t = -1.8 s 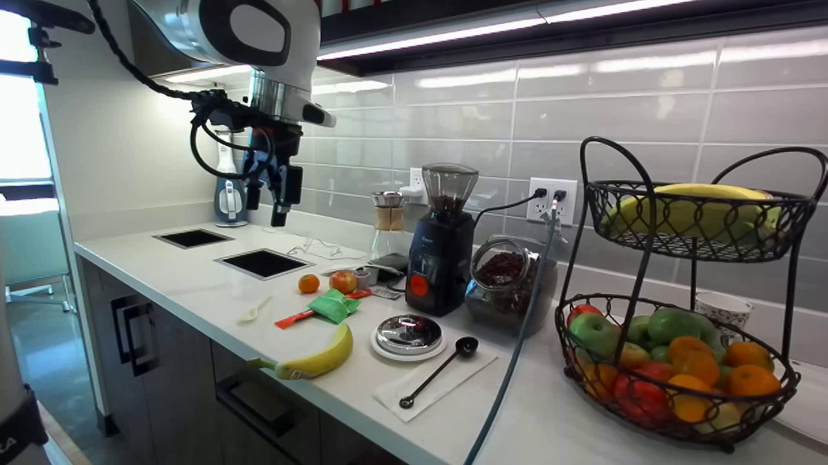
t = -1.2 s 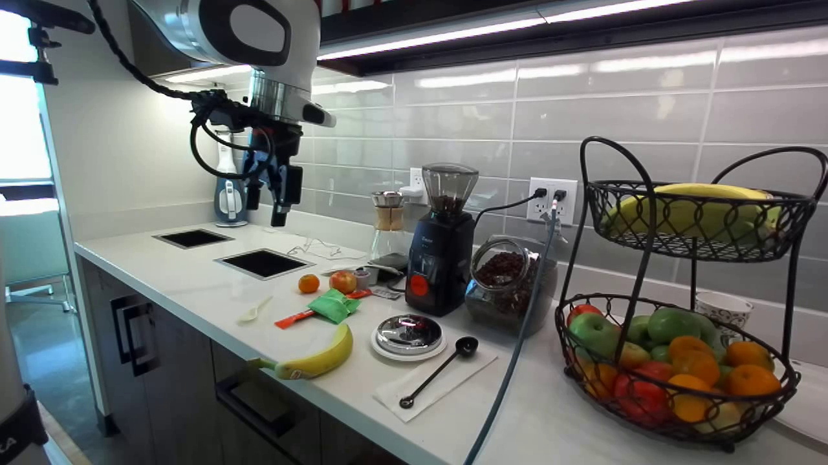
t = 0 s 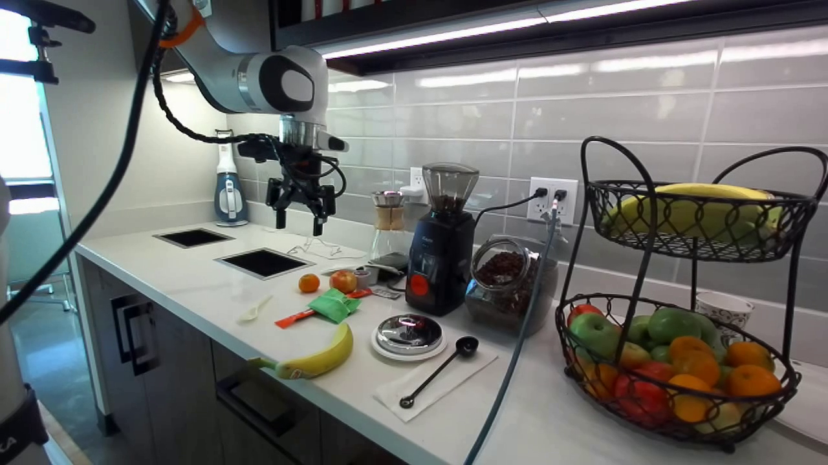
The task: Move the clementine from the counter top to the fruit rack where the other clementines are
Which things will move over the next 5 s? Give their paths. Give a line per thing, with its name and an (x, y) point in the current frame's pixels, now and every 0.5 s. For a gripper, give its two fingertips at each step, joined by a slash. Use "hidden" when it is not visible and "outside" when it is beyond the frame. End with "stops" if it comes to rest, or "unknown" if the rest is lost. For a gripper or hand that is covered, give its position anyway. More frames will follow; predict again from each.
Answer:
gripper: (317, 235)/(283, 229) (320, 248)/(285, 243) (321, 247)/(287, 242) (332, 249)/(306, 244) (321, 262)/(301, 254) (312, 280)/(295, 268) (314, 285)/(295, 273) (312, 287)/(298, 279) (313, 286)/(299, 279) (320, 285)/(298, 275) (316, 288)/(303, 282)

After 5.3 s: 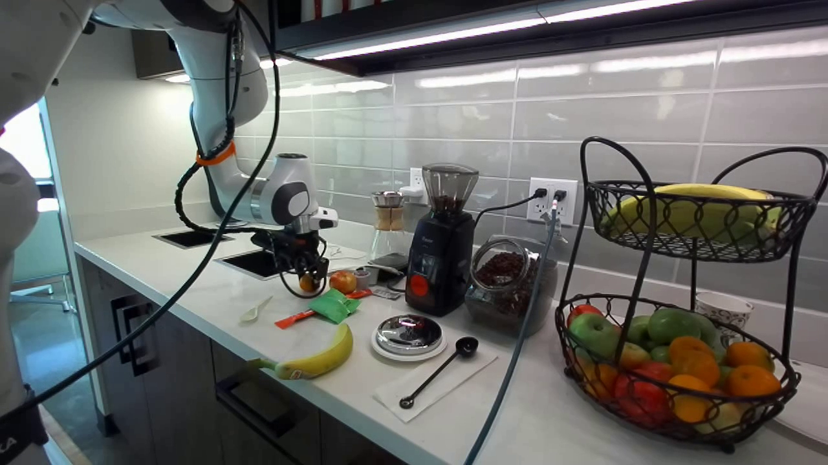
orange clementine: (309, 283) (324, 254) (379, 217) (388, 212) (396, 211) (413, 206) (441, 200) (461, 206) (474, 218) (474, 218) (484, 223)
gripper: (316, 286)/(304, 281) (331, 259)/(319, 254) (388, 218)/(376, 216) (398, 213)/(385, 211) (406, 217)/(394, 216) (420, 211)/(410, 210) (449, 201)/(442, 200) (478, 223)/(474, 220) (478, 226)/(475, 223) (478, 226)/(475, 223) (486, 229)/(482, 226)

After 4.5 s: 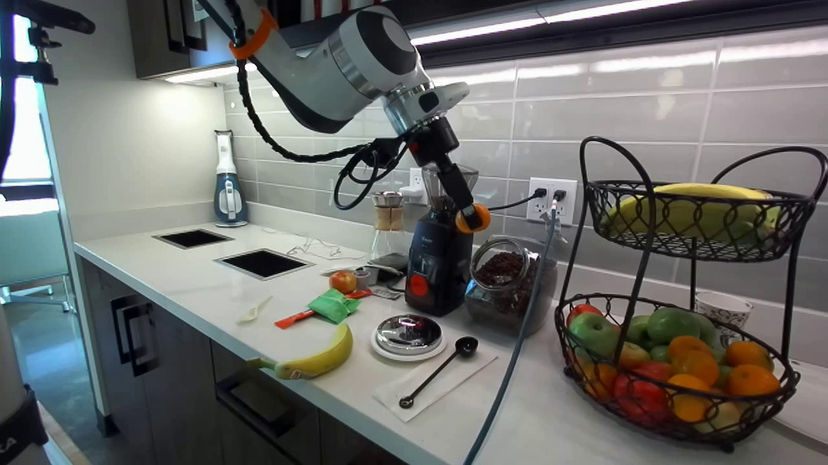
orange clementine: (474, 218) (484, 223) (503, 234) (528, 248) (550, 260) (567, 273) (576, 281) (582, 282) (586, 282) (592, 281) (601, 281)
gripper: (478, 226)/(475, 223) (487, 229)/(483, 226) (510, 240)/(506, 237) (530, 257)/(522, 253) (567, 269)/(554, 265) (578, 282)/(564, 278) (586, 289)/(571, 284) (588, 292)/(575, 286) (589, 291)/(577, 285) (600, 290)/(590, 286) (609, 288)/(599, 285)

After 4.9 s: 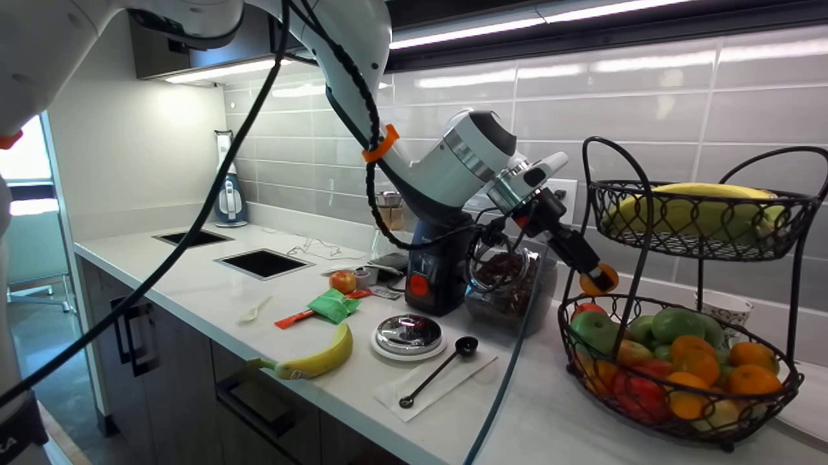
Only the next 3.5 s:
orange clementine: (599, 279) (605, 285) (611, 320) (616, 354) stops
gripper: (607, 287)/(598, 284) (615, 292)/(604, 289) (624, 298)/(611, 295) (626, 301)/(605, 295) (619, 289)/(600, 285) (601, 265)/(584, 267) (569, 249)/(556, 256) (566, 227)/(551, 237)

